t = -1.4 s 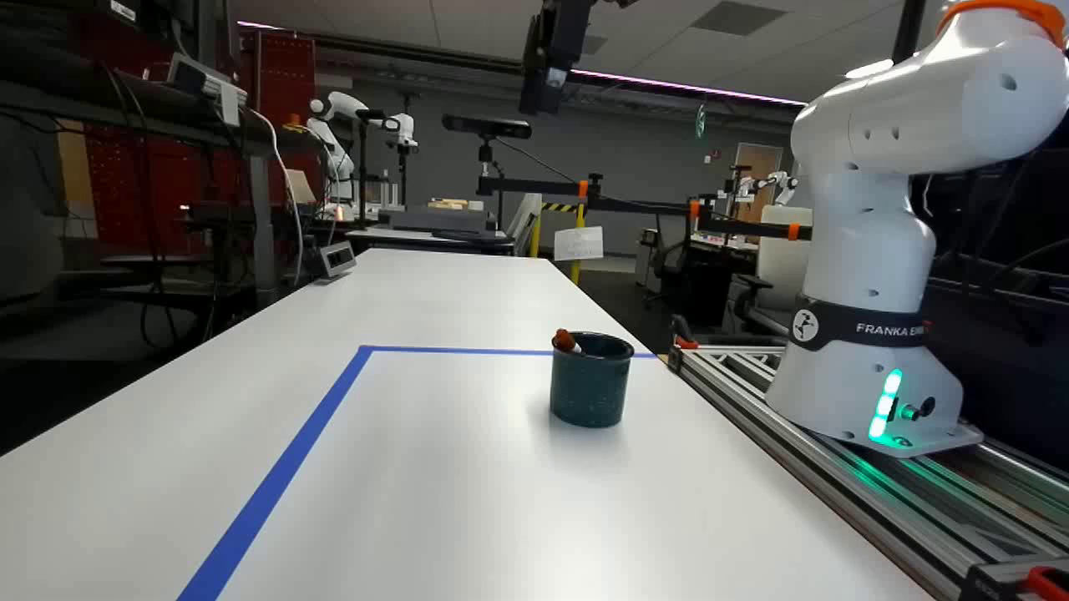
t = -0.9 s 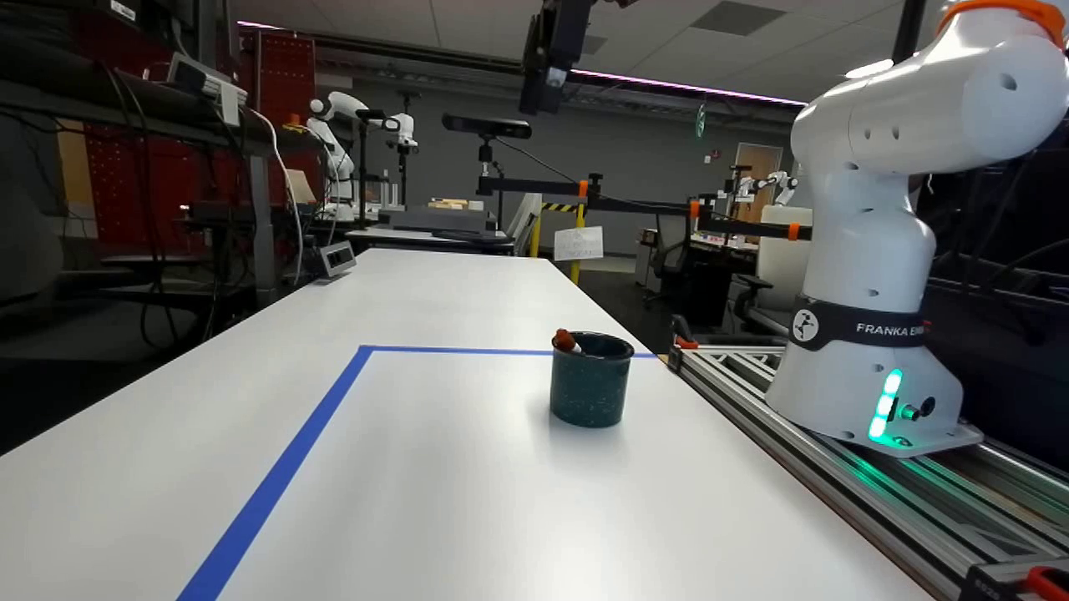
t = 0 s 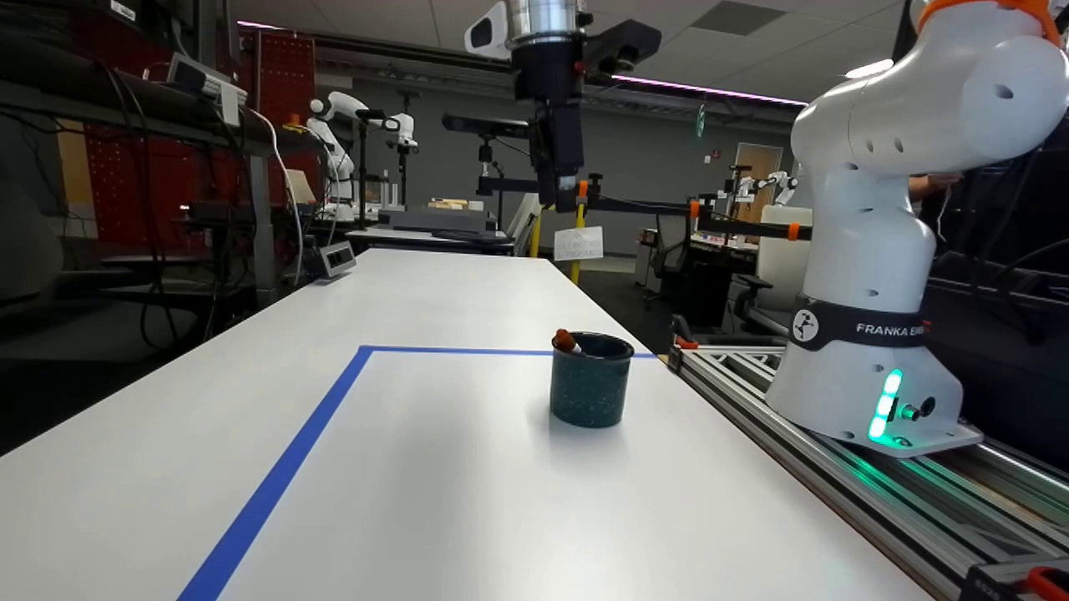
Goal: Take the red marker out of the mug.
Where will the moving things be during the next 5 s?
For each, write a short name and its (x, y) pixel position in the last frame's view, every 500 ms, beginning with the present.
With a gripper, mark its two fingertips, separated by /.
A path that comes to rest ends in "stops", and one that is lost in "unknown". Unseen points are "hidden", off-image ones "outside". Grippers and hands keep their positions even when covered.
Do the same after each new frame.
red-capped marker: (586, 362) (586, 362) (586, 362) (586, 362) (586, 362) (586, 362) (586, 362) (586, 362) (586, 362) (586, 356) (578, 336)
gripper: (547, 204)/(565, 212) (557, 244)/(578, 255) (554, 267)/(578, 281) (555, 284)/(579, 299) (539, 313)/(565, 330) (536, 325)/(563, 343) (550, 318)/(575, 336) (560, 321)/(580, 337) (565, 334)/(571, 339) (566, 334)/(570, 338) (568, 300)/(574, 303)

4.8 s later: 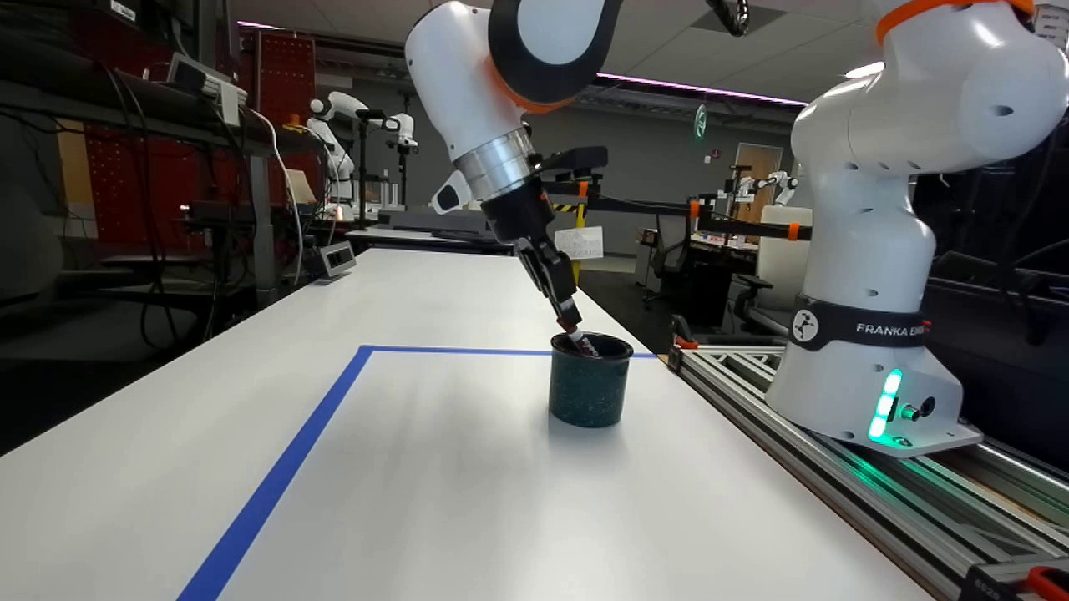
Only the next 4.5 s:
red-capped marker: (586, 349) (565, 318) (544, 286) (529, 313) (524, 342) (510, 352) (493, 360) stops
gripper: (568, 319)/(573, 323) (563, 272)/(568, 273) (525, 250)/(528, 252) (509, 285)/(511, 288) (506, 324)/(507, 328) (485, 338)/(486, 343) (466, 353)/(466, 358) (460, 342)/(462, 357) (466, 305)/(468, 325) (476, 291)/(476, 309)

